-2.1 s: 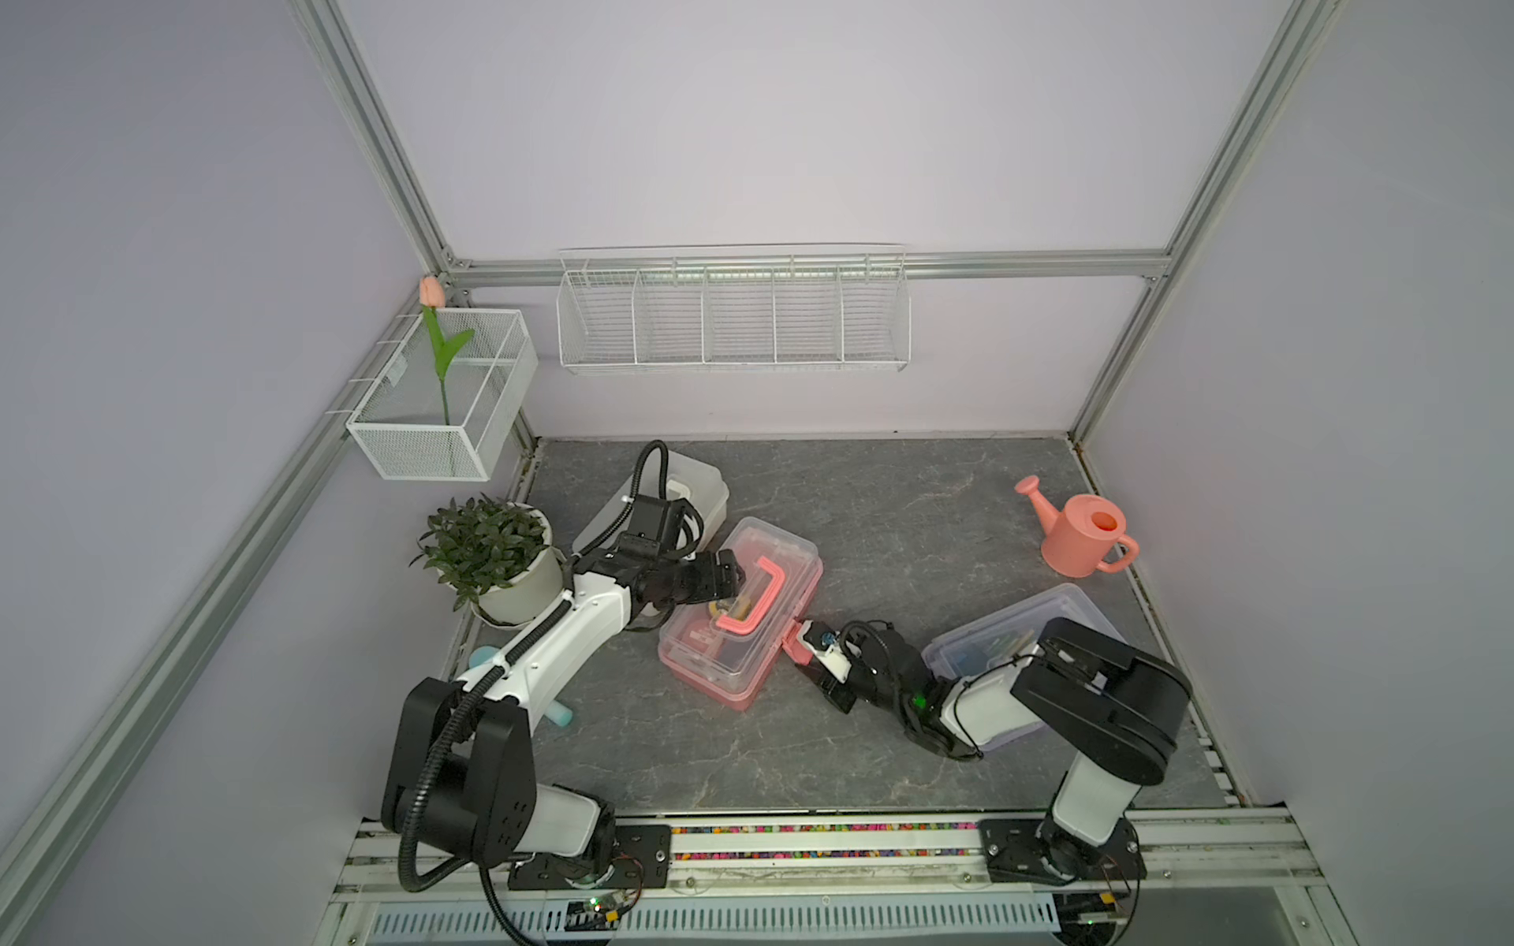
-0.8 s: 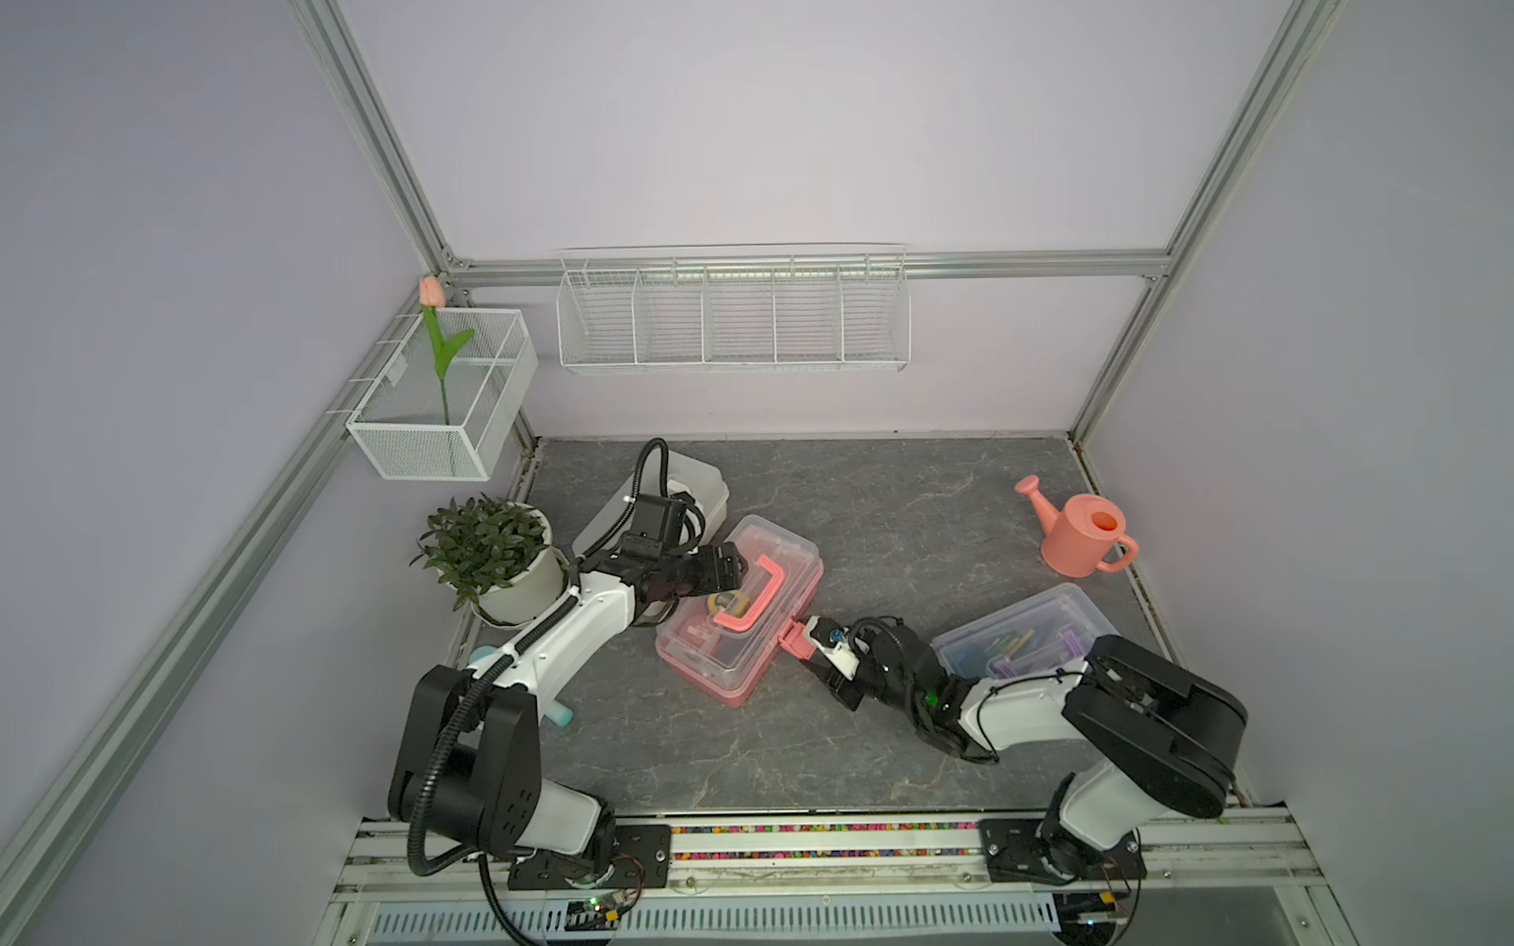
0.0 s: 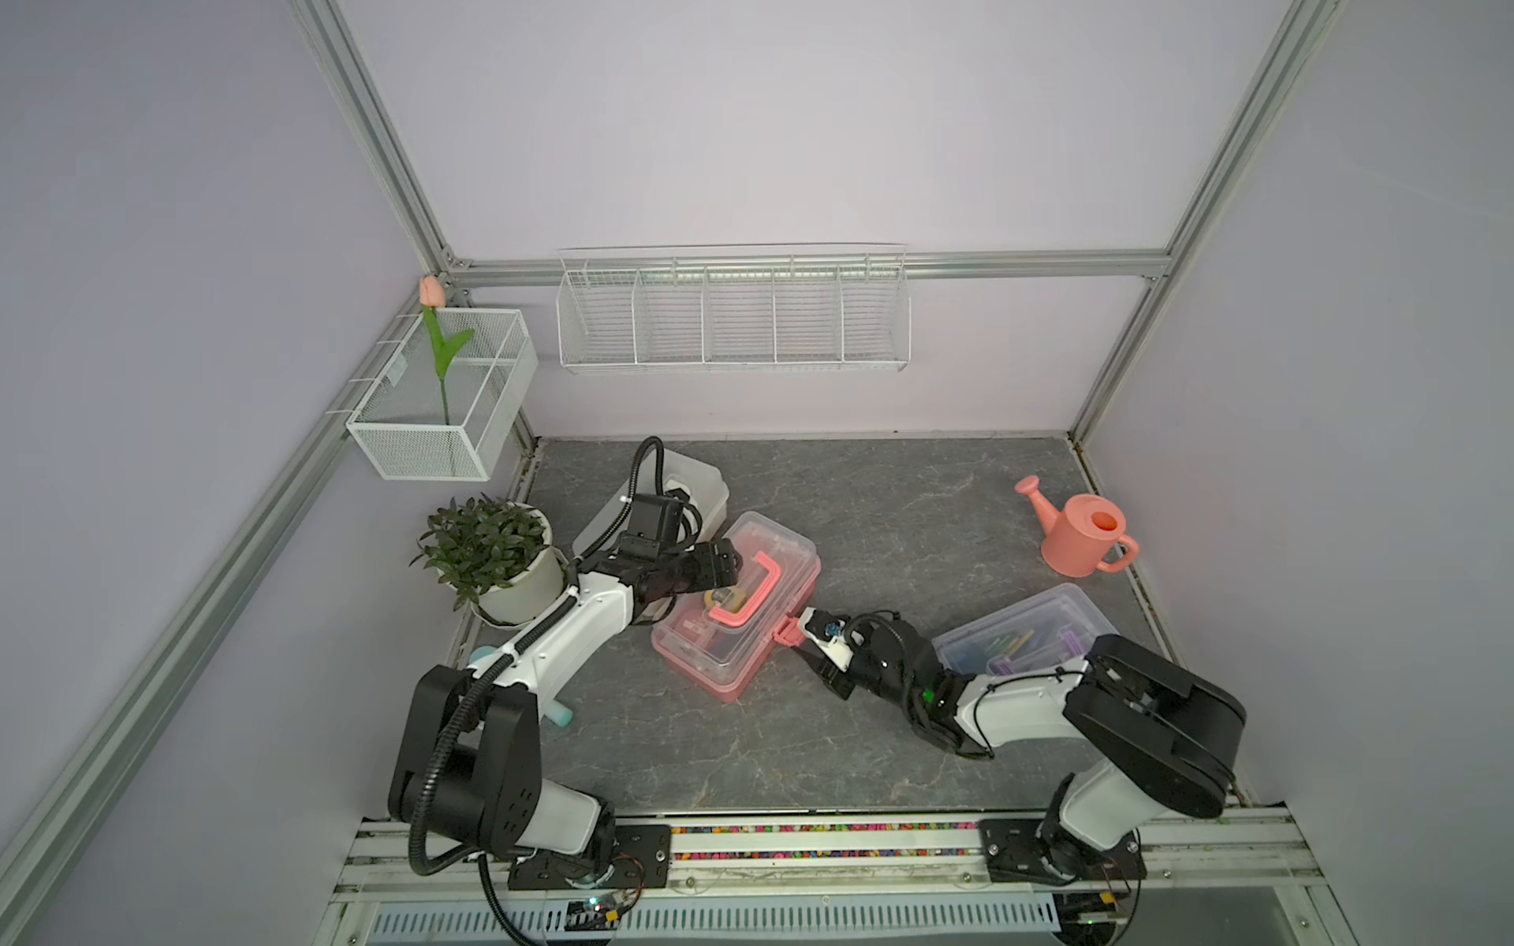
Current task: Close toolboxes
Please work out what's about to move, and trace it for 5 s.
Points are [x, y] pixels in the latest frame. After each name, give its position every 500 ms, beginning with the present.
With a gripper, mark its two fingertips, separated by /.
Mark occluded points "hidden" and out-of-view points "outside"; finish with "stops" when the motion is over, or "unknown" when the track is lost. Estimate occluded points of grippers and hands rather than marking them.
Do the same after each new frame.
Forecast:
robot's right gripper: [795, 645]/[811, 619] [774, 616]/[789, 590] [776, 615]/[795, 583] [780, 637]/[813, 590] [775, 642]/[805, 603] [772, 632]/[794, 606] [773, 633]/[791, 610] [772, 637]/[791, 613] [771, 639]/[789, 616] [772, 645]/[801, 609] [798, 624]/[823, 600]

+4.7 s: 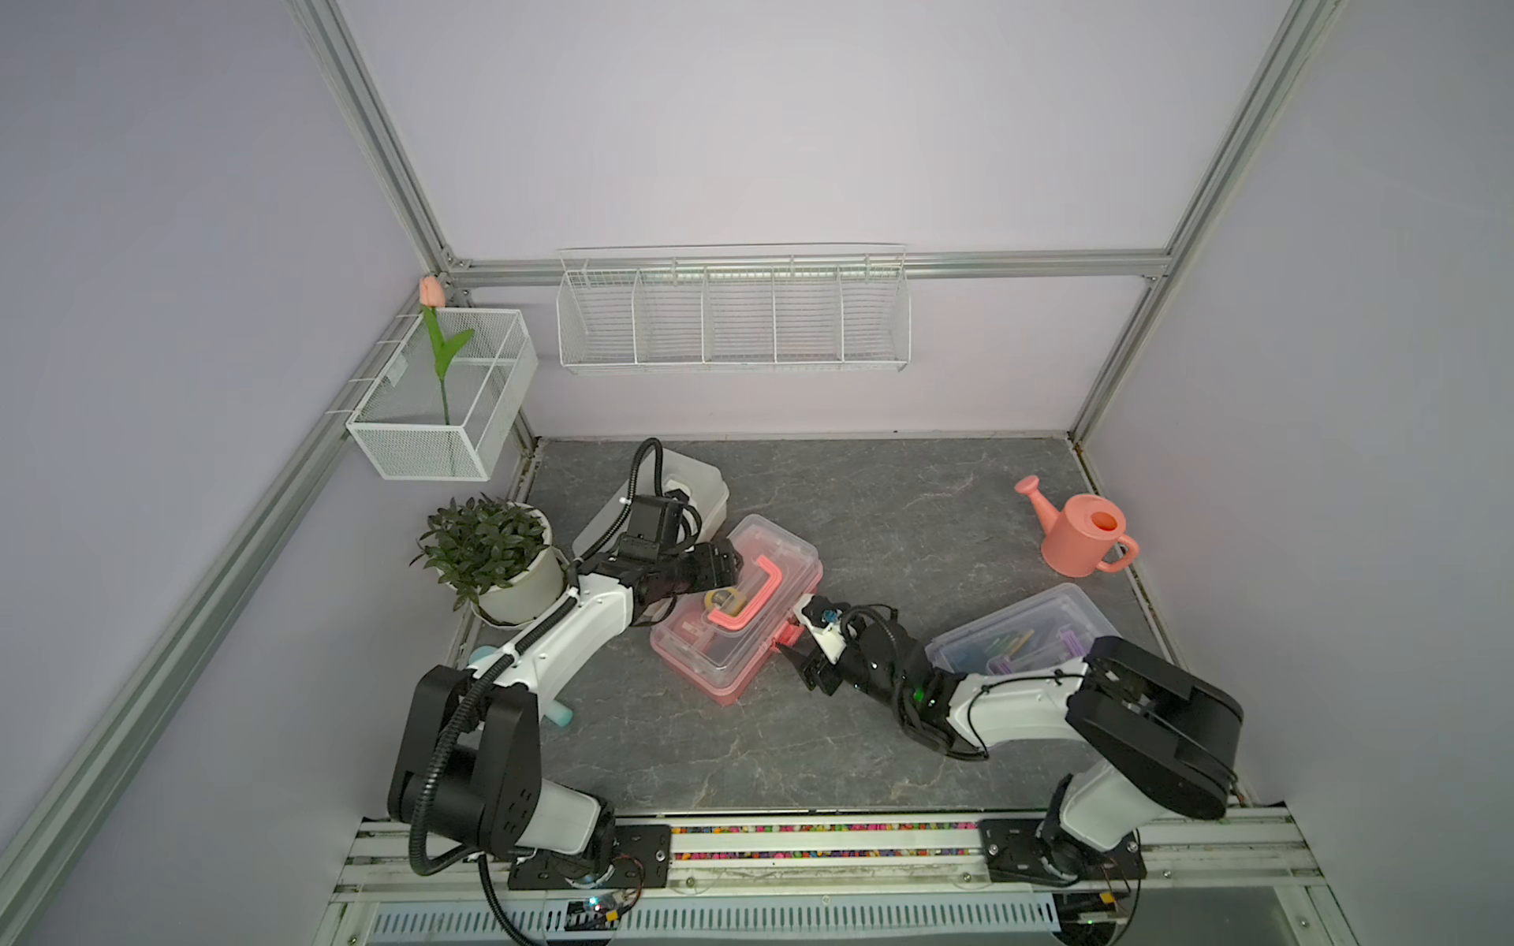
pink toolbox with clear lid: [738, 608] [738, 608] [738, 608] [738, 608] [738, 608] [735, 608] [731, 606] [737, 608] [743, 610] [747, 610] [772, 567]
robot's left gripper: [694, 573]/[741, 563] [694, 573]/[741, 563] [694, 573]/[741, 563] [695, 574]/[741, 563] [695, 573]/[741, 562] [697, 573]/[740, 562] [695, 571]/[737, 559] [705, 577]/[748, 562] [671, 587]/[726, 571] [680, 688]/[734, 664] [748, 646]/[794, 624]
robot's right gripper: [778, 644]/[809, 608] [820, 627]/[840, 615] [806, 655]/[823, 647] [785, 633]/[802, 626] [782, 638]/[800, 631] [775, 638]/[790, 634] [769, 630]/[784, 626] [819, 597]/[846, 590] [876, 579]/[931, 571] [882, 568]/[934, 560] [967, 550]/[1027, 557]

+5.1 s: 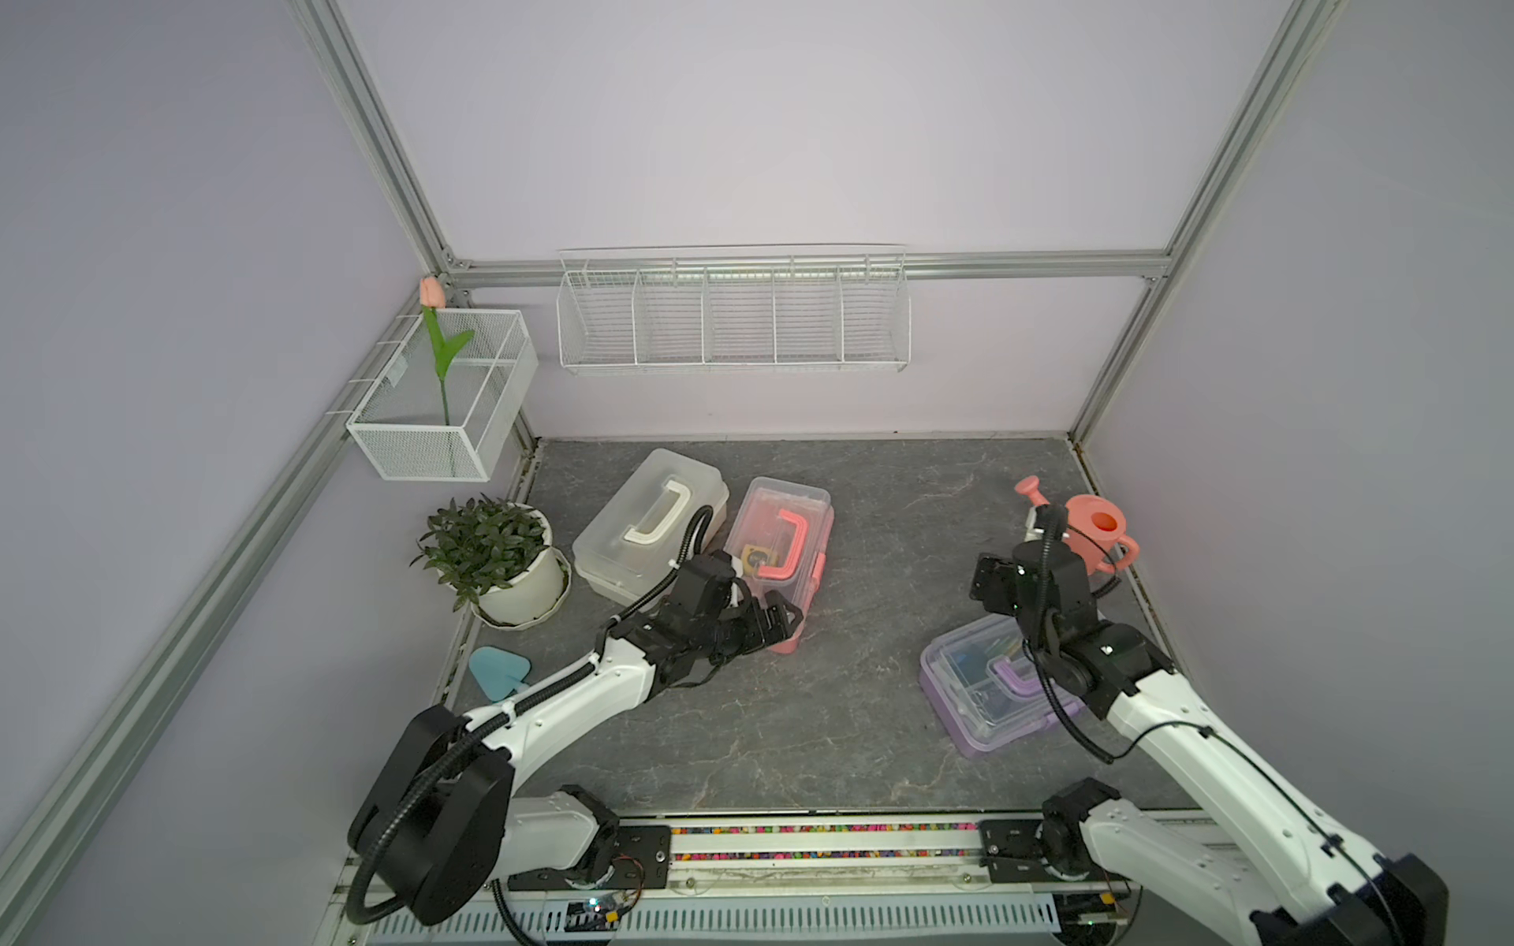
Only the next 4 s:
pink toolbox with clear lid: [776, 561] [795, 506] [792, 506] [789, 506] [783, 506] stops
purple toolbox with clear lid: [1024, 669] [1024, 669] [996, 643] [967, 616] [909, 576] [875, 553] stops
robot's left gripper: [752, 634]/[798, 613] [790, 558]/[837, 546] [780, 536]/[830, 531] [693, 548]/[743, 531] [658, 561]/[709, 539] [613, 563]/[670, 541] [546, 570]/[607, 548] [553, 546]/[612, 526] [561, 540]/[622, 524]
robot's right gripper: [984, 556]/[1045, 566] [1072, 613]/[1138, 643] [1086, 649]/[1149, 690] [1019, 621]/[1073, 661] [921, 544]/[969, 566] [898, 496]/[945, 498] [976, 590]/[1029, 589] [1001, 571]/[1054, 576] [991, 562]/[1043, 564]

